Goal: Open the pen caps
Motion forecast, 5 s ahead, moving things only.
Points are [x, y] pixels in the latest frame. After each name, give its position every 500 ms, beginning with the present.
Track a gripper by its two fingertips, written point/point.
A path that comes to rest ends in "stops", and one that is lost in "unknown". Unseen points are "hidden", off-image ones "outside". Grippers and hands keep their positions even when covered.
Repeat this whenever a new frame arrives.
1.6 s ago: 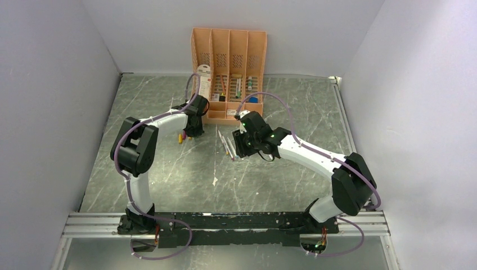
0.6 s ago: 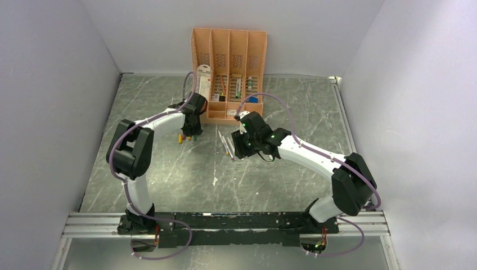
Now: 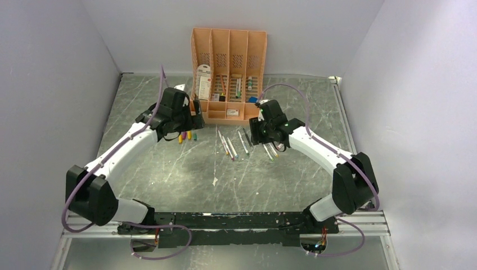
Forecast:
white pen with green tip: [265, 148] [265, 148] [265, 148] [265, 148] [265, 148] [265, 148] [264, 149] [262, 150] [260, 152] [258, 151] [254, 147]
green pen cap: hidden hidden hidden [259, 138] [259, 138] [259, 138] [259, 139] hidden hidden hidden [250, 135]
robot's left gripper: [184, 127]/[204, 123] [183, 141]/[202, 139] [182, 142]/[201, 140] [184, 145]/[203, 143] [188, 145]/[207, 143] [191, 145]/[209, 142] [191, 144]/[209, 142] [190, 143]/[208, 141] [189, 143]/[207, 141] [192, 146]/[209, 144] [195, 146]/[211, 142]
robot's right gripper: [252, 141]/[263, 138] [249, 137]/[256, 136] [243, 142]/[249, 140] [247, 140]/[253, 138] [260, 136]/[264, 135] [262, 144]/[266, 144] [261, 147]/[265, 147] [259, 148]/[264, 148] [258, 151]/[260, 150] [257, 150]/[259, 150] [253, 148]/[255, 148]

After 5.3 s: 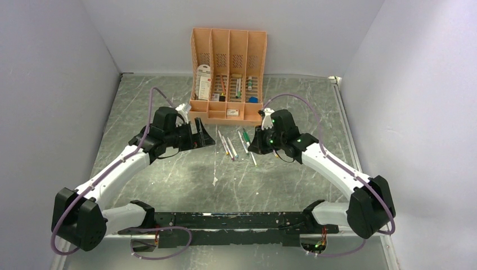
white pen with green tip: [250, 148] [243, 152] [237, 153] [232, 158] [231, 158] [230, 159] [231, 160] [232, 161] [236, 174] [239, 175] [234, 152]
green pen cap: [246, 135] [239, 139] [233, 140] [227, 146] [227, 146] hidden hidden hidden hidden hidden hidden
robot's left gripper: [199, 145]/[214, 142] [205, 147]/[217, 143] [213, 144]/[222, 140] [223, 144]/[231, 140] [227, 144]/[231, 142] [230, 144]/[231, 143] [231, 145]/[232, 144] [233, 144]/[234, 143] [232, 125]/[234, 125] [212, 107]/[213, 106] [201, 134]/[203, 133]
robot's right gripper: [249, 149]/[251, 148] [242, 151]/[243, 151] [234, 153]/[235, 153] [229, 157]/[230, 156] [229, 156]/[230, 156] [228, 156]/[230, 156] [227, 155]/[232, 154] [228, 156]/[230, 156] [234, 169]/[235, 169] [236, 174]/[237, 173] [231, 147]/[233, 147]

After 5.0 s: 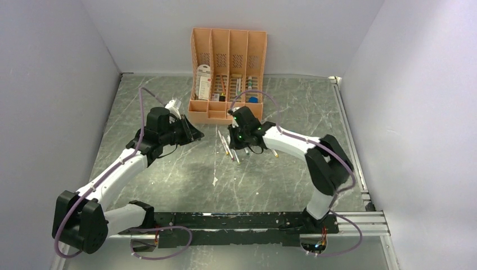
robot's left gripper: [201, 135]/[203, 134] [200, 140]/[202, 139] [200, 140]/[202, 139] [193, 135]/[196, 134] [189, 138]/[194, 137] [186, 130]/[196, 128] [185, 131]/[204, 127] [188, 135]/[205, 132] [191, 131]/[207, 127] stops
robot's right gripper: [231, 146]/[233, 146] [228, 144]/[232, 142] [229, 143]/[235, 140] [236, 146]/[243, 143] [239, 149]/[247, 146] [245, 146]/[254, 144] [257, 141]/[269, 140] [255, 144]/[275, 142] [260, 144]/[279, 143] [261, 146]/[275, 145] [264, 146]/[275, 145]

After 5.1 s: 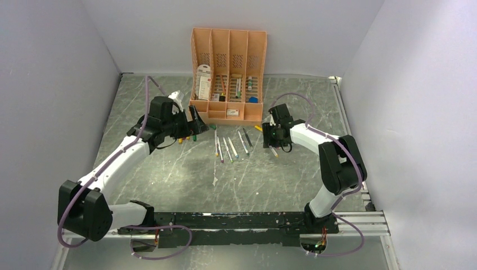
white pen with pale orange end: [271, 146] [267, 147] [259, 148] [258, 148] [253, 149] [246, 151] [241, 154] [240, 155] stops
robot's left gripper: [191, 132]/[208, 128] [190, 134]/[207, 131] [192, 142]/[207, 138] [194, 148]/[208, 144] [196, 145]/[209, 140] [216, 148]/[226, 144] [227, 149]/[237, 145] [235, 144]/[241, 142] [239, 143]/[241, 142] stops
robot's right gripper: [265, 146]/[275, 146] [266, 148]/[270, 147] [258, 149]/[261, 149] [257, 154]/[260, 154] [255, 146]/[257, 145] [245, 153]/[247, 153] [239, 155]/[241, 154] [239, 156]/[241, 156] [239, 157]/[241, 156] [236, 158]/[242, 157] [236, 158]/[237, 158]

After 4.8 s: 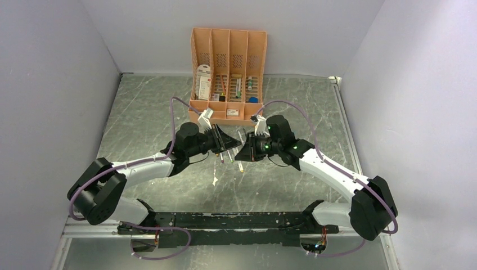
white pen with pale orange end: [238, 157] [237, 157] [237, 166] [236, 177] [233, 157] [236, 150] stops
robot's left gripper: [240, 143]/[241, 143] [240, 143]/[241, 143] [239, 141]/[241, 141] [215, 112]/[217, 112] [205, 121]/[207, 120] [204, 128]/[205, 128] [204, 130]/[206, 129] [203, 133]/[205, 133] [199, 128]/[201, 127] [191, 136]/[194, 135] [188, 137]/[194, 136]
robot's right gripper: [236, 158]/[238, 157] [236, 159]/[237, 159] [236, 159]/[237, 159] [235, 180]/[236, 180] [230, 154]/[232, 153] [237, 149]/[238, 148] [237, 150]/[238, 149] [236, 150]/[241, 148] [237, 140]/[246, 137] [245, 143]/[254, 141] [247, 142]/[256, 140]

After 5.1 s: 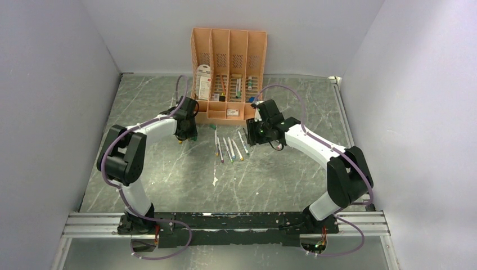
white pen with yellow cap: hidden [268, 134] [268, 134] [268, 134] [268, 134] [267, 135] [264, 138] [261, 142] [255, 139] [248, 141] [246, 141]
robot's left gripper: [187, 137]/[194, 136] [192, 127]/[207, 124] [205, 133]/[224, 131] [213, 141]/[231, 139] [227, 143]/[244, 142] [228, 144]/[246, 144] [228, 143]/[246, 142] [226, 143]/[243, 142] [229, 138]/[246, 138] [233, 132]/[249, 132] [236, 128]/[250, 128]
robot's right gripper: [248, 142]/[257, 140] [254, 137]/[263, 136] [254, 132]/[263, 131] [266, 125]/[276, 125] [265, 130]/[275, 129] [266, 135]/[274, 134] [264, 139]/[267, 139] [262, 143]/[263, 143] [255, 139]/[256, 139] [248, 140]/[249, 140] [245, 140]/[246, 140]

